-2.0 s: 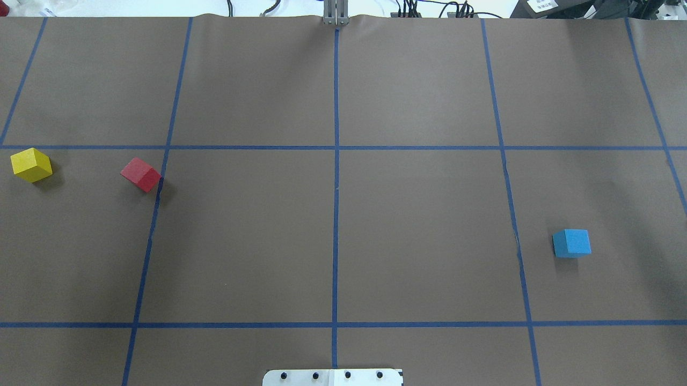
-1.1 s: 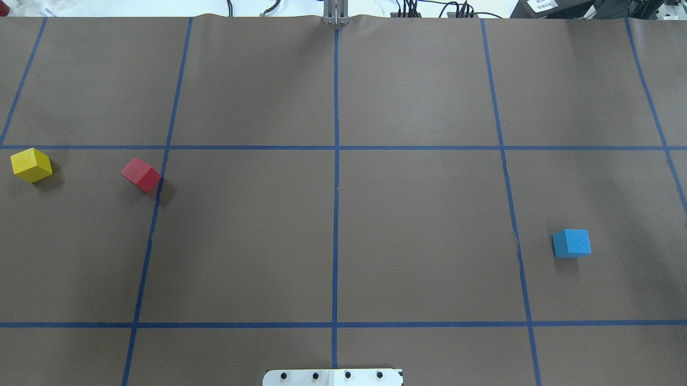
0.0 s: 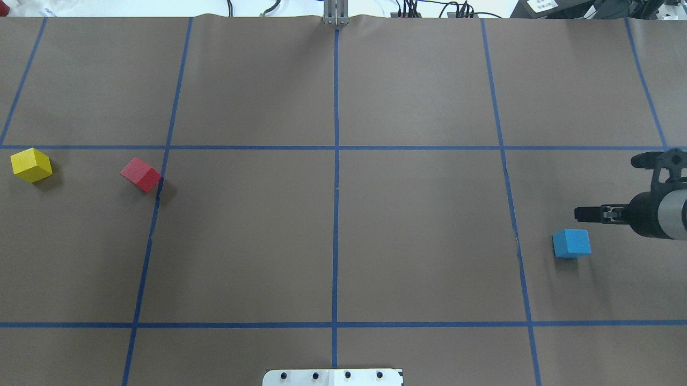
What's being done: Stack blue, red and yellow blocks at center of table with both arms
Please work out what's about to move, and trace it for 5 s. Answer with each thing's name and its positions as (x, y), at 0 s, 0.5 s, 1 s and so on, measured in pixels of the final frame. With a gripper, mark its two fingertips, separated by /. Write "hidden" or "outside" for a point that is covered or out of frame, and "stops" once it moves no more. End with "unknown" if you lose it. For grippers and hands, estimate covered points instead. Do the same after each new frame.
blue block: (571, 243) (571, 243) (571, 243) (561, 239) (516, 217) (421, 179) (349, 166) (340, 183) (337, 189) stops
robot's right gripper: (572, 212)/(613, 211) (550, 227)/(591, 225) (548, 239)/(586, 236) (550, 244)/(574, 241) (500, 218)/(521, 216) (406, 177)/(427, 175) (323, 166)/(345, 167) (314, 188)/(336, 189) (320, 189)/(343, 190) (322, 134)/(364, 136) (427, 45)/(471, 44)

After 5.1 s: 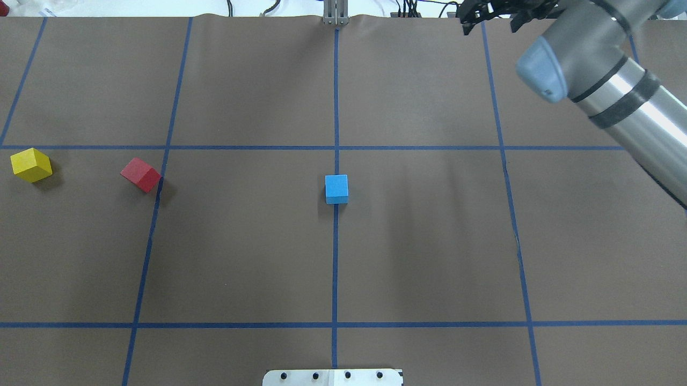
red block: (141, 175) (141, 175) (141, 175) (141, 175) (147, 170) (181, 149) (265, 143) (334, 175) stops
robot's left gripper: outside (72, 136)/(105, 154) (115, 155)/(146, 173) (123, 163)/(152, 181) (135, 172)/(155, 184) (167, 143)/(187, 151) (256, 144)/(281, 143) (326, 181)/(351, 178) stops
robot's right gripper: (464, 35)/(507, 32) (612, 49)/(651, 36) (654, 65)/outside (656, 66)/outside (657, 68)/outside (669, 87)/outside outside outside stops

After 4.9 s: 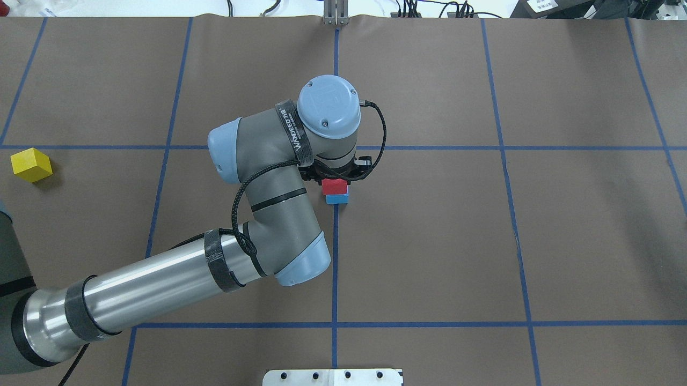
robot's left gripper: (323, 182)/(348, 181) (323, 182)/(348, 181) (324, 182)/(349, 182) (318, 179)/(355, 179) (232, 150)/(275, 159) (67, 111)/(102, 136) (13, 122)/(33, 151) (13, 140)/(28, 168) (12, 146)/(26, 174) (14, 147)/(28, 174) (17, 151)/(30, 175)

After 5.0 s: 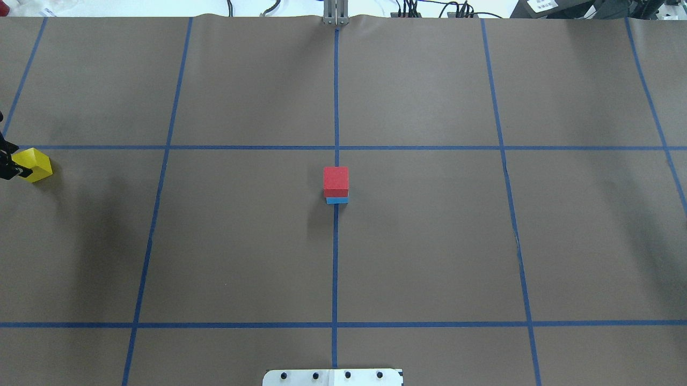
yellow block: (31, 165) (47, 154) (96, 128) (181, 96) (272, 121) (332, 155) (336, 167) (334, 169) stops
robot's left gripper: (17, 151)/(30, 175) (35, 153)/(43, 169) (74, 114)/(87, 124) (172, 95)/(191, 100) (266, 118)/(291, 120) (321, 154)/(347, 155) (324, 167)/(350, 167) (322, 170)/(348, 169) (323, 173)/(350, 172) (315, 171)/(358, 171) (208, 129)/(253, 143)

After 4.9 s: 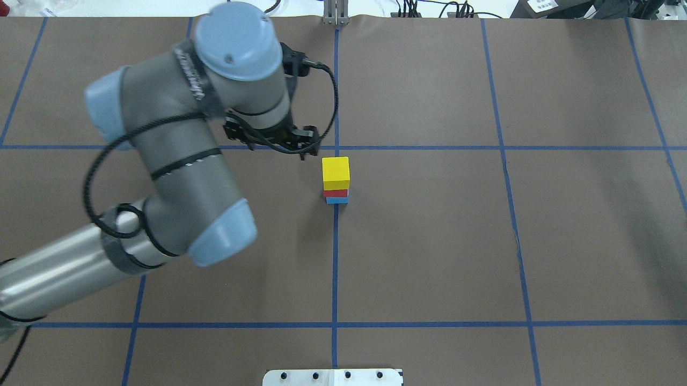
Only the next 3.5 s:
robot's left gripper: (255, 146)/(301, 155) (46, 85)/(90, 105) outside outside outside outside stops

